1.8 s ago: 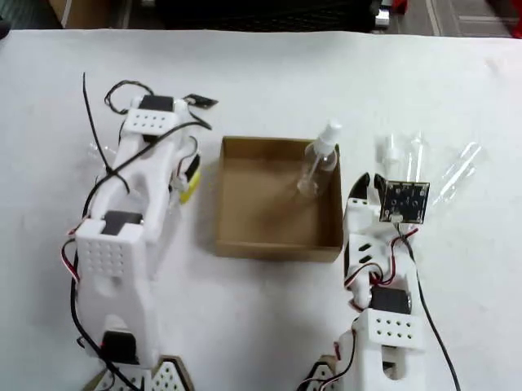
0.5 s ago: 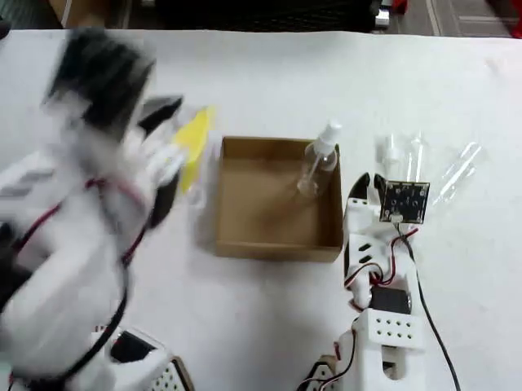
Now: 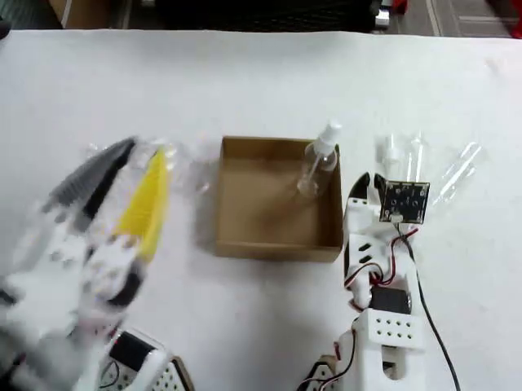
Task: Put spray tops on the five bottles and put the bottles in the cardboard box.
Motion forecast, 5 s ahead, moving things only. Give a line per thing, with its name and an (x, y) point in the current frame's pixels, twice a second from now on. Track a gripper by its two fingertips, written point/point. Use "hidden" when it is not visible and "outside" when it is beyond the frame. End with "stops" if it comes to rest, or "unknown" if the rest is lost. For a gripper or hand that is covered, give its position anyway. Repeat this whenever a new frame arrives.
clear plastic bottle: (179, 167) (270, 131) (275, 148) (280, 157) (284, 161) stops
left gripper: (135, 139)/(162, 147) (252, 98)/(271, 107) (272, 112)/(287, 120) (279, 119)/(294, 125) (285, 120)/(299, 125) (288, 119)/(307, 127) (287, 99)/(307, 108) (205, 88)/(227, 94) (138, 124)/(163, 125) (144, 138)/(163, 139) (149, 142)/(159, 143)
right gripper: (367, 172)/(376, 173) (368, 172)/(377, 173) (369, 170)/(378, 171) (371, 170)/(379, 171) (371, 170)/(379, 171) (371, 170)/(379, 171) (371, 170)/(379, 171) (371, 170)/(379, 171) (376, 171)/(384, 173) (384, 177)/(392, 179) (383, 186)/(389, 188)

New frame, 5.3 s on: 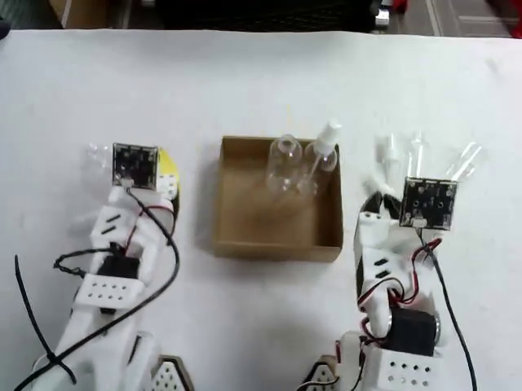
right gripper: (378, 191)/(385, 194) (349, 189)/(356, 189) (325, 186)/(332, 185) (322, 182)/(329, 182) (319, 179)/(327, 178) (318, 184)/(325, 183) (315, 184)/(322, 183) (312, 182)/(321, 182) (311, 178)/(319, 178) (312, 185)/(321, 184) (294, 191)/(303, 188)

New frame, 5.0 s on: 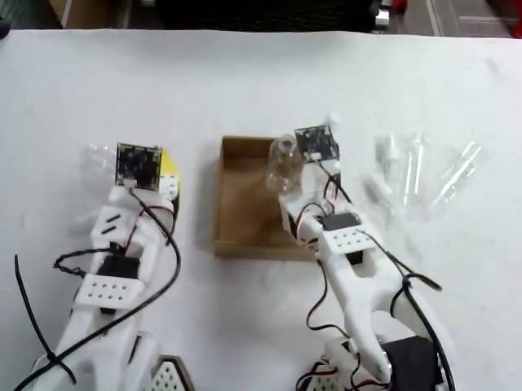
left gripper: (153, 147)/(163, 147) (153, 147)/(163, 147) (153, 147)/(163, 147) (153, 147)/(164, 147) (154, 146)/(164, 147) (152, 146)/(161, 147) (151, 145)/(159, 146) (149, 143)/(155, 144) stops
right gripper: (294, 191)/(303, 188) (285, 183)/(294, 181) (280, 178)/(288, 176) (287, 183)/(296, 181) (303, 184)/(312, 182) (351, 169)/(364, 170) (399, 154)/(416, 157) (393, 145)/(417, 148) (378, 143)/(405, 146) (381, 148)/(404, 151) (383, 150)/(400, 152)

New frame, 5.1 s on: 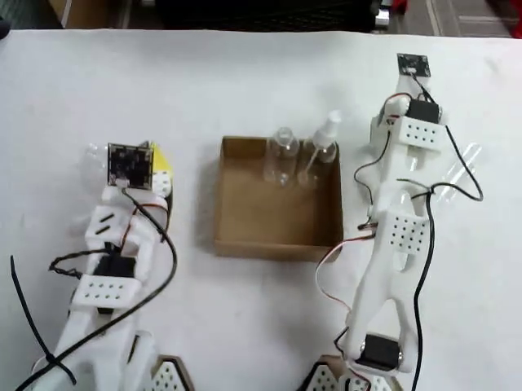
white spray top: hidden hidden hidden (421, 72) (320, 116) (283, 147) (265, 166) (300, 127) (303, 110) (299, 101) (303, 97)
clear plastic bottle: (410, 169) (404, 167) (401, 167) (400, 167) hidden hidden (400, 167) stops
left gripper: (148, 141)/(153, 142) (153, 141)/(158, 143) (181, 160)/(205, 170) (199, 172)/(239, 190) (204, 173)/(250, 198) (214, 173)/(257, 201) (207, 166)/(250, 192) (166, 152)/(202, 164) (133, 148)/(154, 149) stops
right gripper: (383, 150)/(400, 152) (436, 88)/(454, 91) (450, 58)/(477, 67) (403, 61)/(433, 68) (305, 105)/(331, 105) (267, 138)/(293, 134) (247, 159)/(274, 151) (279, 113)/(302, 105) (285, 93)/(306, 87) (283, 86)/(302, 80) (290, 81)/(308, 76)

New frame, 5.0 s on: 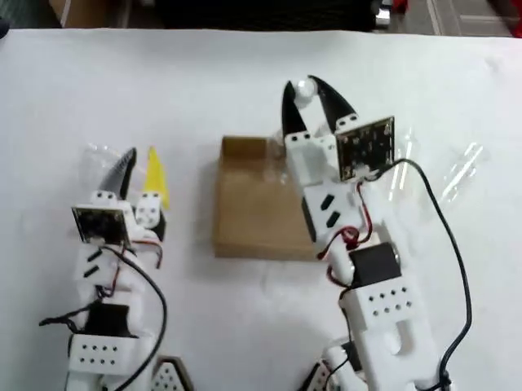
white spray top: (303, 97) (296, 101) (283, 141) stops
white spray top: hidden hidden hidden hidden (370, 211) (370, 211) (370, 211) (364, 212) (354, 210) (347, 209) (347, 209)
clear plastic bottle: (400, 167) (400, 167) (400, 167) (400, 167) (400, 167) (400, 167) (400, 167) hidden hidden (450, 114) (445, 122)
left gripper: (135, 147)/(152, 147) (136, 149)/(153, 148) (136, 149)/(153, 148) (140, 149)/(157, 149) (144, 150)/(161, 150) (162, 153)/(179, 155) stops
right gripper: (290, 81)/(308, 76) (282, 87)/(301, 82) (278, 97)/(312, 86) (354, 102)/(387, 99) (430, 108)/(462, 113) (442, 104)/(471, 113) (399, 126)/(427, 133) (386, 144)/(413, 149) (417, 107)/(436, 111) (462, 64)/(477, 69) (474, 59)/(488, 64)

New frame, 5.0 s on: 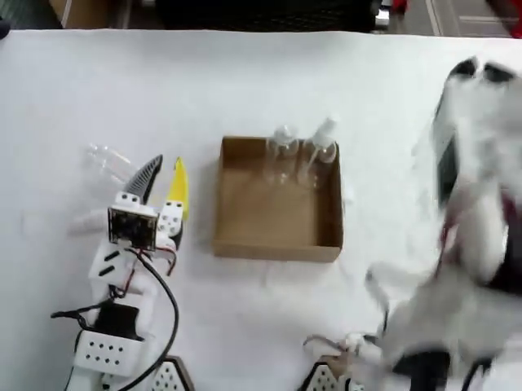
clear plastic bottle: (445, 122) (314, 167) (264, 166) (240, 167) (248, 169) (251, 156) (242, 149) (243, 153) (245, 155) (246, 156) hidden
left gripper: (162, 155)/(179, 156) (184, 159)/(202, 166) (214, 177)/(244, 202) (218, 178)/(252, 207) (181, 166)/(219, 185) (124, 151)/(153, 154) (110, 147)/(131, 144) (115, 148)/(135, 145) stops
right gripper: (474, 59)/(488, 64) (296, 128)/(309, 125) (246, 140)/(258, 136) (228, 141)/(240, 138) (238, 121)/(249, 118) (241, 101)/(252, 99) (234, 102)/(244, 99) (230, 109)/(244, 105) (226, 111)/(246, 104) (222, 108)/(247, 100) (218, 106)/(244, 96)

